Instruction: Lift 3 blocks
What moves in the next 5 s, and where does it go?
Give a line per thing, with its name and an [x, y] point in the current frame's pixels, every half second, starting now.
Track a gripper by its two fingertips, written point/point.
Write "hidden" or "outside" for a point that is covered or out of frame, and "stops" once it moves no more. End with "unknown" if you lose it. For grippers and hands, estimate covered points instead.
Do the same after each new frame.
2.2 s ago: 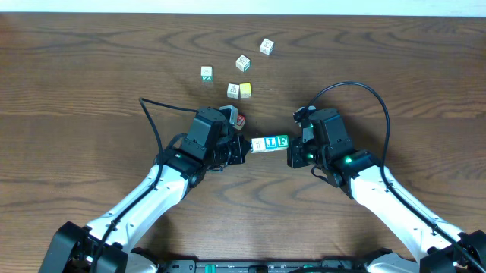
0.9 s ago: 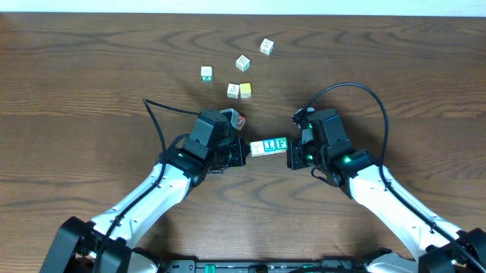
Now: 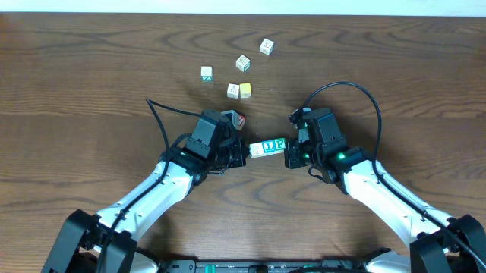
blue L block: [268, 148] [264, 150] [264, 149] [264, 151] [264, 151] [263, 154] [263, 154] [264, 155] [265, 156] [264, 156] [261, 157]
green F block: [279, 146] [276, 146] [275, 144] [276, 149] [276, 149] [274, 152] [274, 153] [275, 153] [276, 153] [275, 154] [272, 156]
robot's left gripper: [248, 150]/[249, 150] [247, 154]/[248, 154] [247, 156]/[248, 156] [246, 154]/[247, 154] [245, 154]/[246, 154] [245, 156]/[246, 155] [245, 157]/[246, 157] [246, 159]/[247, 159] [247, 158]/[248, 158] [245, 162]/[246, 162] [241, 159]/[242, 159]
robot's right gripper: [284, 147]/[284, 147] [282, 147]/[282, 147] [281, 144]/[281, 144] [280, 150]/[280, 150] [280, 150]/[280, 150] [279, 153]/[279, 153] [279, 155]/[279, 155] [279, 156]/[279, 156] [281, 156]/[281, 156] [281, 157]/[281, 157] [278, 159]/[279, 159]

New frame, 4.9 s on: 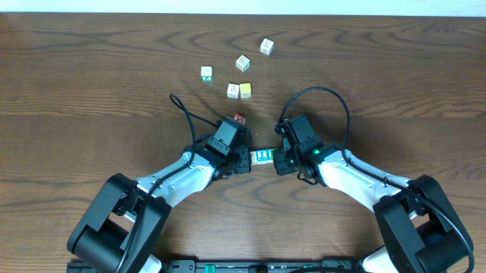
robot's left gripper: [242, 160]/[244, 160] [236, 156]/[240, 156] [236, 158]/[237, 158] [234, 161]/[237, 161] [234, 161]/[237, 161] [233, 160]/[236, 160] [198, 144]/[201, 144] [115, 121]/[147, 115] [97, 139]/[132, 132] [103, 153]/[138, 145] [87, 120]/[126, 117]
robot's right gripper: [279, 158]/[280, 158] [276, 160]/[277, 160] [274, 162]/[274, 162] [276, 163]/[276, 163] [294, 152]/[296, 152] [310, 134]/[315, 135] [309, 129]/[322, 131] [316, 93]/[351, 96] [324, 86]/[360, 91] [325, 95]/[360, 99] [325, 96]/[360, 100]

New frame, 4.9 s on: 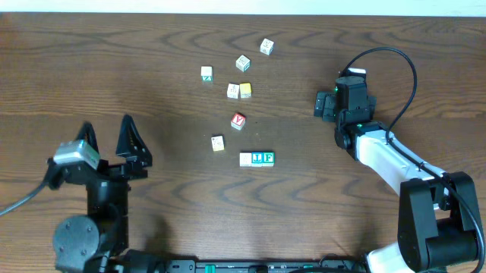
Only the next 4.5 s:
robot's left gripper: [89, 122]/[126, 115] [112, 144]/[146, 143] [127, 156]/[157, 154] stops
robot's right gripper: [325, 96]/[360, 100] [325, 96]/[360, 100] [325, 96]/[360, 100] [325, 96]/[360, 100] [320, 113]/[360, 113] [407, 129]/[463, 133] [363, 148]/[406, 148] [353, 155]/[393, 156] stops

